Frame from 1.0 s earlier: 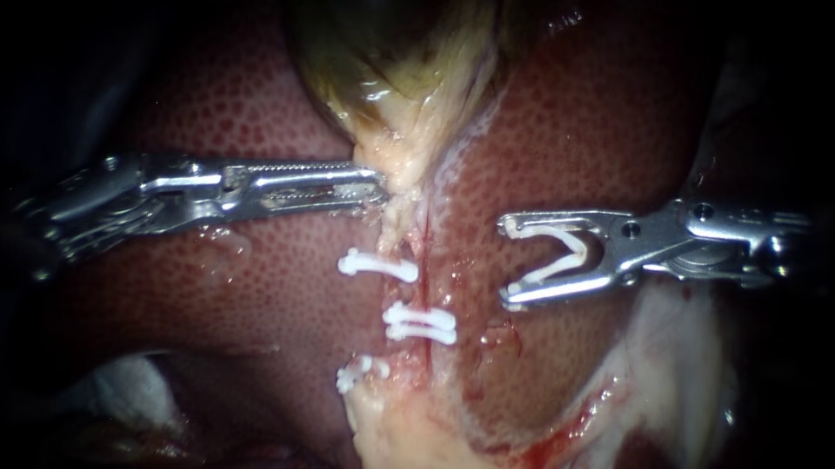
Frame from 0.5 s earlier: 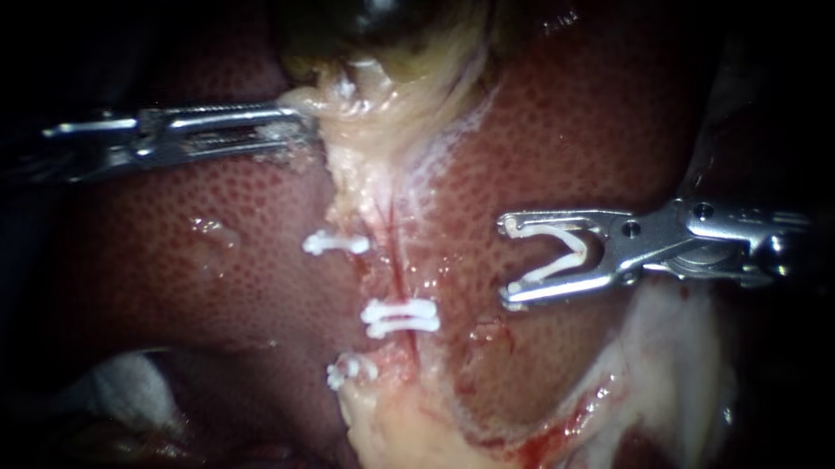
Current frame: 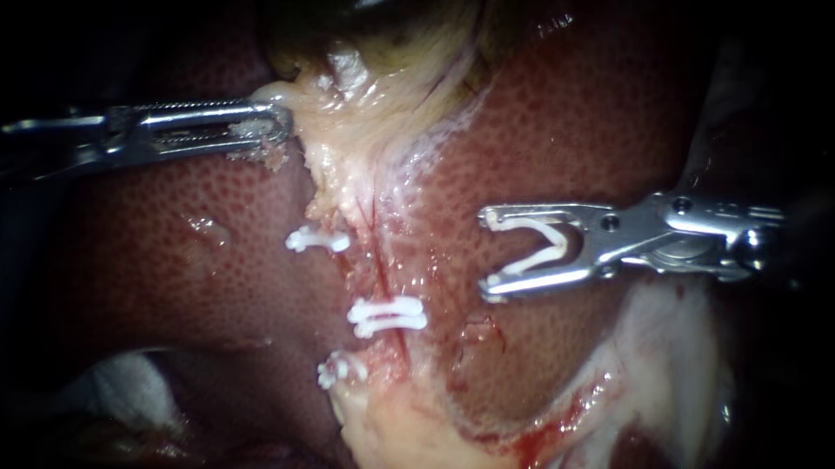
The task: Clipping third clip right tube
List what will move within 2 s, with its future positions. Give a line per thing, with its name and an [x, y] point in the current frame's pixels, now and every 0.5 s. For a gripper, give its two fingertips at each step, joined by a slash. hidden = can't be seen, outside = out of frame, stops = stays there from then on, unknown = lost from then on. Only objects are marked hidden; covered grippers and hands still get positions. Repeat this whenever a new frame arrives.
white surgical clip: [527, 249] [444, 272] [393, 284] [390, 279] [392, 270]
right gripper: [481, 216]/[483, 290] [402, 245]/[401, 312] [353, 260]/[351, 322] [350, 257]/[347, 316] [351, 251]/[348, 301]

